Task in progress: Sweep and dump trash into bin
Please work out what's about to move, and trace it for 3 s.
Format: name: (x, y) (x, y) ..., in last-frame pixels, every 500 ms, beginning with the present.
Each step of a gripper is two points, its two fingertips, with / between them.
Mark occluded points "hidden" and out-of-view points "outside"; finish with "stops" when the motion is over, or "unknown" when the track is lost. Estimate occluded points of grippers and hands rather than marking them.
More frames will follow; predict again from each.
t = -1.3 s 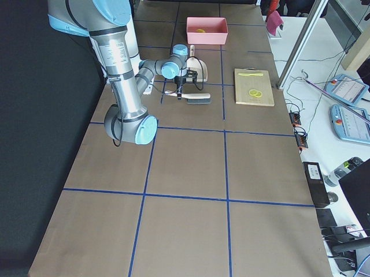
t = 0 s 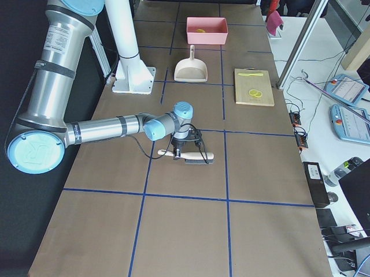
cream hand brush with dark bristles: (190, 157) (187, 162) (183, 167) (181, 166) stops
robot's right gripper: (175, 156)/(175, 159) (169, 164)/(169, 168) (169, 163)/(169, 170) (174, 155)/(173, 170) (182, 167)/(183, 184) (182, 175)/(183, 195) (181, 178)/(182, 198)

